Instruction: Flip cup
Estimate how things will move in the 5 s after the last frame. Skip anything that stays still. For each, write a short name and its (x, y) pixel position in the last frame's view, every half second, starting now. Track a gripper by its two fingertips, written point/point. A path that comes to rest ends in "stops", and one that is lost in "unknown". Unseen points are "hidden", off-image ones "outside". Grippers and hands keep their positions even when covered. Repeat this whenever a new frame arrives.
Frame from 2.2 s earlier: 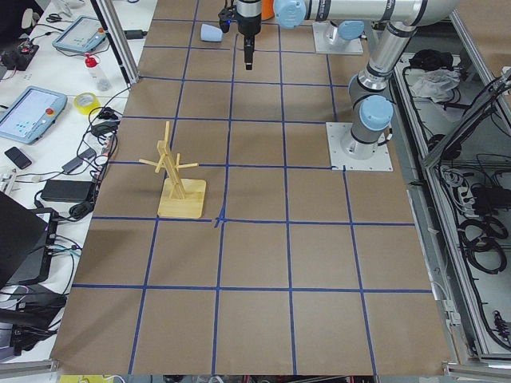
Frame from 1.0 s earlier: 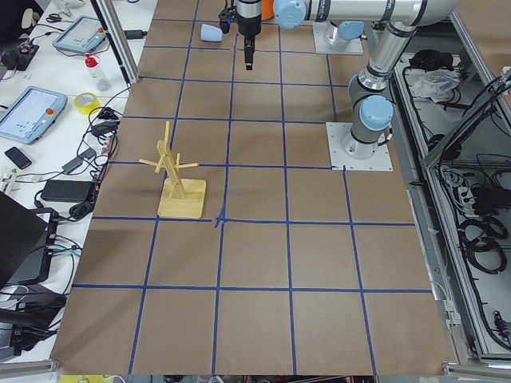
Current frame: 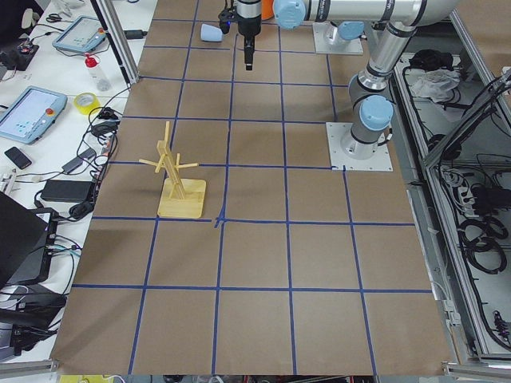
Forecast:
light blue cup: (211, 34) (211, 34) (211, 34) (211, 34) (210, 31) (208, 28) (208, 33) (208, 40) (210, 61) (213, 79) (216, 82)
robot's right gripper: outside (220, 6)/outside (212, 30)/(215, 19) (210, 40)/(213, 30) (212, 38)/(212, 34) (212, 32)/(210, 29) (213, 27)/(209, 25) (212, 40)/(208, 39) (214, 66)/(210, 65) (217, 83)/(213, 82) (224, 86)/(220, 86)

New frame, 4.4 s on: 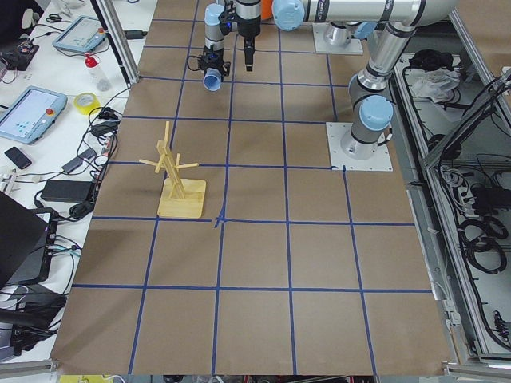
robot's left gripper: (249, 72)/(250, 56) (249, 72)/(250, 56) (249, 72)/(249, 56) (249, 72)/(249, 56) (249, 72)/(249, 56) (247, 74)/(248, 58) (233, 82)/(234, 66) (222, 86)/(223, 67) (213, 88)/(213, 67) (209, 92)/(209, 72) (209, 92)/(208, 72)
robot's right gripper: (217, 81)/(212, 80) (223, 86)/(219, 85) (224, 87)/(220, 86) (226, 87)/(216, 85) (228, 82)/(210, 77) (229, 49)/(212, 42) (235, 1)/outside outside outside outside outside

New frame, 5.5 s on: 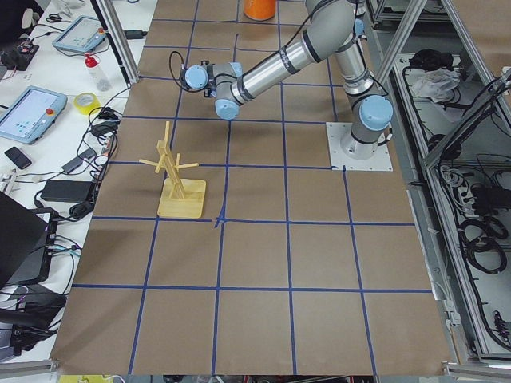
light blue cup: (219, 85) hidden hidden hidden hidden (206, 108) (196, 115) (191, 121) (191, 125) (191, 129) (191, 129)
robot's left gripper: (210, 90)/(209, 70) (222, 91)/(219, 71) (221, 89)/(219, 72) (220, 81)/(219, 78) (217, 81)/(217, 79) (209, 96)/(209, 95) (195, 106)/(196, 104) (192, 118)/(192, 117) (194, 124)/(194, 122) (191, 123)/(193, 112) (200, 102)/(204, 87)

